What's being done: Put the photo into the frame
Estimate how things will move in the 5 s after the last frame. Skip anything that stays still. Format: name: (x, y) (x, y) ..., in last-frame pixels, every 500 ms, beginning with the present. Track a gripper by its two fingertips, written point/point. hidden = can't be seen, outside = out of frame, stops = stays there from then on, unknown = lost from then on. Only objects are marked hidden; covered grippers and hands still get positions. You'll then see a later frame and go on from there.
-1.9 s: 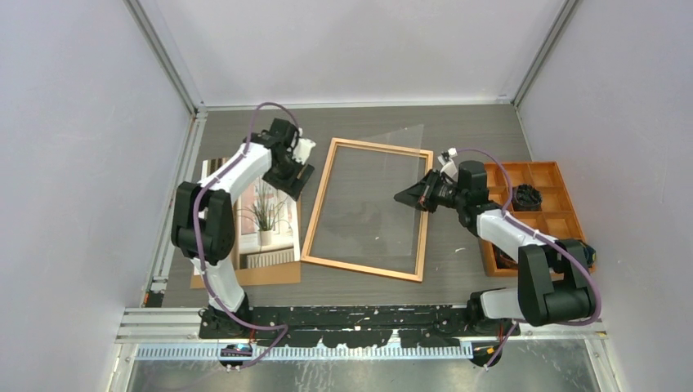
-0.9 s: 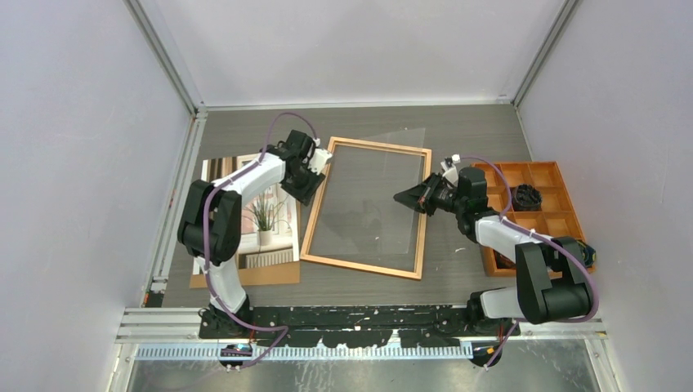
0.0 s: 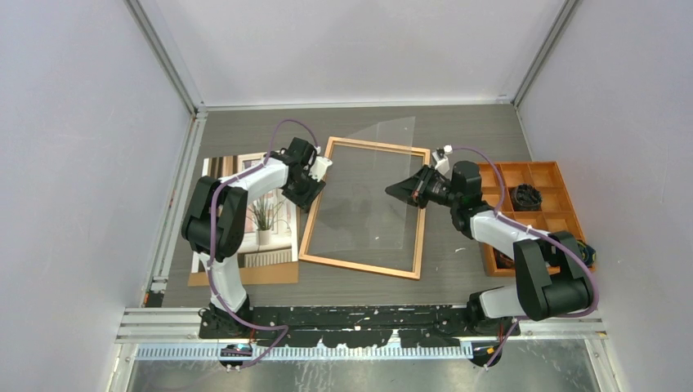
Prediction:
robot's right gripper: (387, 190)/(387, 190) (392, 199)/(392, 199) (392, 199)/(393, 200) (389, 194)/(389, 194) (385, 191)/(385, 191) (384, 193)/(384, 193) (387, 198)/(388, 198) (386, 200)/(388, 201) (379, 199)/(392, 207) (384, 202)/(405, 211) (386, 203)/(409, 211)

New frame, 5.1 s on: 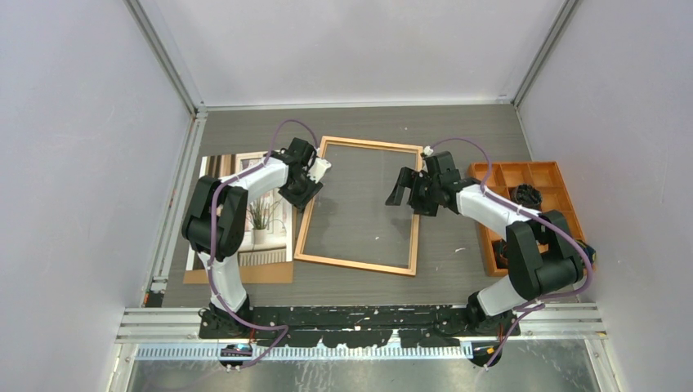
wooden picture frame: (364, 204) (364, 204) (369, 204) (374, 204) (377, 204) stops
clear glazing sheet: (364, 204) (364, 204) (369, 204) (374, 204) (377, 204) stops
robot's left gripper: (293, 202)/(302, 210) (293, 202)/(302, 210) (295, 202)/(304, 209) (314, 192)/(322, 200) (278, 170)/(294, 177) (175, 193)/(196, 195) (170, 217)/(189, 220) (175, 226)/(193, 230) stops
robot's right gripper: (387, 203)/(411, 211) (391, 203)/(417, 211) (402, 192)/(427, 203) (416, 187)/(440, 202) (373, 166)/(400, 177) (280, 202)/(306, 204) (283, 242)/(304, 246) (276, 253)/(296, 258) (274, 252)/(290, 258) (279, 258)/(295, 264) (277, 255)/(290, 260)

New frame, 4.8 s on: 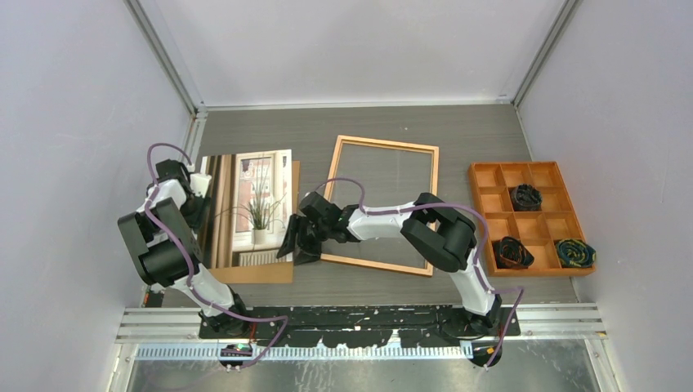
photo of a potted plant: (243, 210) (241, 207) (239, 204) (239, 204) (239, 204) (239, 203) (238, 202) (236, 200) (234, 199) (277, 165) (359, 138)
robot's left gripper: (178, 227)/(196, 231) (179, 226)/(196, 231) (180, 226)/(197, 230) (181, 226)/(198, 231) (182, 225)/(199, 230) (183, 226)/(199, 231) (185, 228)/(201, 233) (188, 228)/(203, 233) (189, 228)/(203, 232) (172, 198)/(203, 206) (185, 211)/(214, 215)
robot's right gripper: (278, 257)/(294, 263) (275, 254)/(288, 258) (264, 240)/(276, 246) (265, 241)/(278, 248) (268, 242)/(280, 249) (266, 234)/(276, 241) (266, 219)/(272, 223) (271, 213)/(273, 215) (267, 215)/(267, 215) (286, 197)/(286, 197) (405, 141)/(405, 141)

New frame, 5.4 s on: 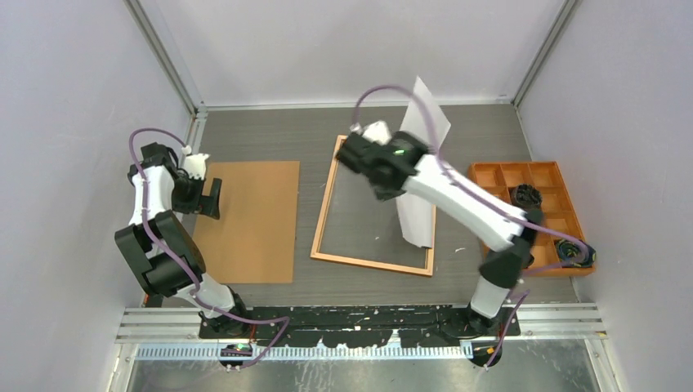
photo of a potted plant: (420, 165) (371, 205) (362, 206) (372, 205) (379, 204) stops
robot's left gripper: (190, 213)/(218, 217) (190, 214)/(219, 219) (187, 215)/(217, 220) (186, 215)/(216, 221) (187, 216)/(216, 221) (187, 216)/(216, 222) (185, 217)/(214, 223) (157, 219)/(188, 225) (155, 226)/(185, 231) (166, 226)/(191, 231) (176, 228)/(191, 232)
robot's right gripper: (395, 189)/(396, 189) (335, 205)/(335, 205) (316, 214)/(316, 214) (330, 207)/(330, 207) (341, 210)/(341, 210) (333, 208)/(351, 212) (321, 201)/(351, 208) (279, 199)/(308, 207) (274, 210)/(302, 219) (268, 207)/(293, 220) (269, 196)/(290, 214)

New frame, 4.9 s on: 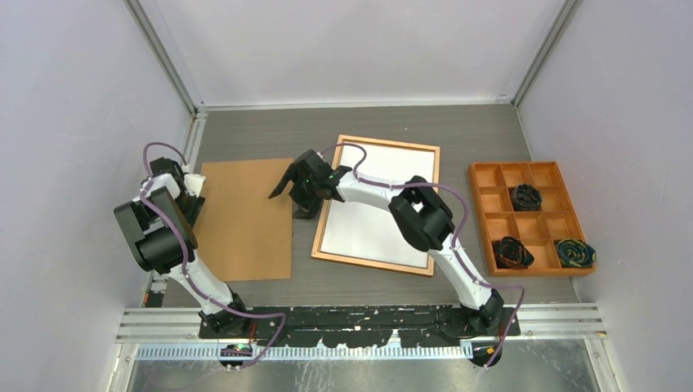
brown backing board: (243, 220) (239, 214) (233, 209) (235, 209) (253, 210) (256, 208) (261, 185) (259, 172) (252, 172) (255, 175) (273, 170)
robot's left gripper: (175, 227)/(191, 232) (177, 229)/(189, 234) (178, 233)/(189, 237) (193, 234)/(204, 238) (199, 233)/(218, 240) (203, 217)/(227, 227) (220, 185)/(238, 217) (234, 199)/(246, 234) (232, 195)/(235, 203) (232, 188)/(232, 189) (236, 171)/(237, 172)
robot's right gripper: (269, 200)/(291, 217) (269, 186)/(285, 207) (261, 163)/(268, 186) (238, 194)/(244, 217) (273, 203)/(276, 205) (278, 206)/(278, 206) (283, 183)/(284, 183) (280, 171)/(280, 171) (271, 175)/(271, 176) (297, 150)/(308, 176) (332, 179)/(346, 163)

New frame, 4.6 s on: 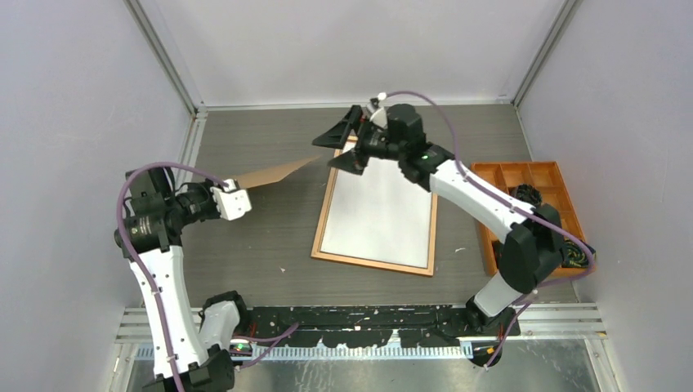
brown backing board: (256, 175) (276, 169) (271, 180) (271, 182) (265, 184) (278, 169) (307, 155) (304, 152) (303, 152) (305, 163) (307, 165)
robot's left gripper: (232, 185)/(233, 186) (238, 171)/(238, 172) (246, 180)/(246, 181) (248, 182)/(248, 183) (244, 162)/(251, 197) (210, 118)/(242, 150) (194, 137)/(229, 156) (190, 164)/(222, 178) (194, 166)/(226, 179) (200, 164)/(232, 176) (208, 176)/(238, 191)
robot's right gripper: (312, 146)/(326, 165) (334, 186)/(345, 163) (323, 207)/(330, 173) (312, 195)/(321, 162) (311, 186)/(311, 185) (312, 177)/(313, 177) (346, 153)/(346, 153) (352, 147)/(352, 147) (351, 150)/(351, 150) (351, 157)/(350, 158) (351, 157)/(351, 157)

